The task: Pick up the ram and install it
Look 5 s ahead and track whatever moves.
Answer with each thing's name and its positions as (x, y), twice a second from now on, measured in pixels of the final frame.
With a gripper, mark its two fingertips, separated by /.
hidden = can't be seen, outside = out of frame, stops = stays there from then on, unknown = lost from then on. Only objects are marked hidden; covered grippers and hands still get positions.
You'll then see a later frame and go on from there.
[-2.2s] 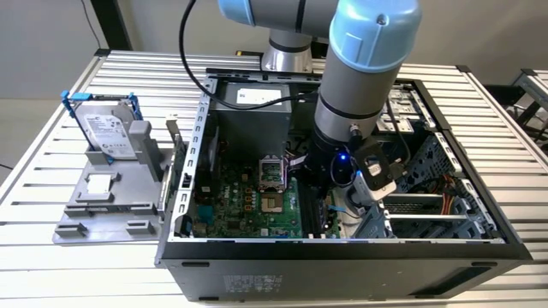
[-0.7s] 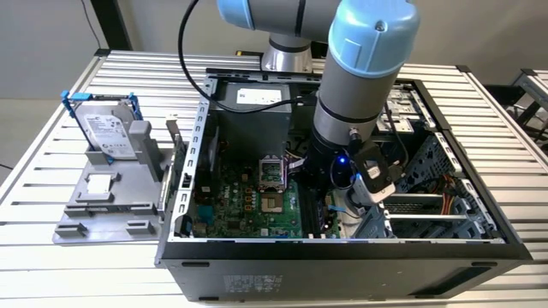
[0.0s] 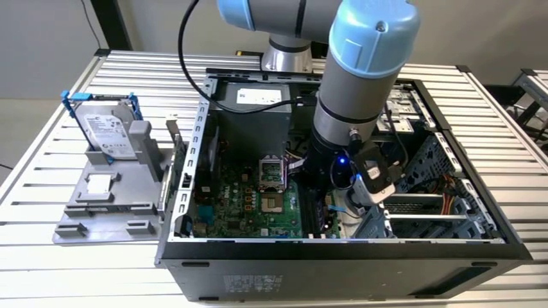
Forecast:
gripper: (318, 197)/(318, 197) (318, 198)/(318, 198) (317, 199)/(317, 199) (317, 200)/(317, 200) (317, 200)/(317, 200) (342, 195)/(295, 195) (346, 188)/(297, 187) (349, 181)/(299, 180) (322, 185)/(322, 185) stops

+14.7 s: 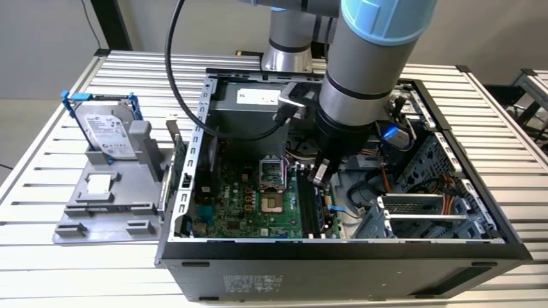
gripper: (320, 185)/(320, 185) (319, 187)/(319, 187) (318, 187)/(318, 187) (318, 187)/(318, 187) (318, 187)/(318, 187) (319, 188)/(319, 188) (321, 190)/(321, 190) stops

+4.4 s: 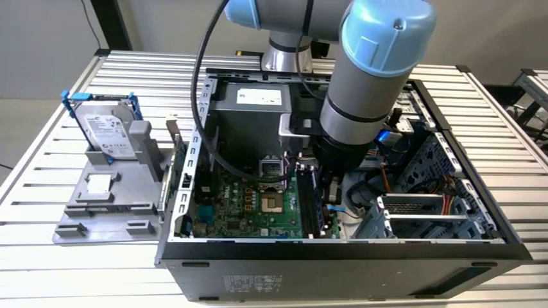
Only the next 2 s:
gripper: (319, 196)/(319, 196) (320, 195)/(320, 195) (322, 188)/(322, 188) (325, 181)/(325, 181) (328, 173)/(328, 173)

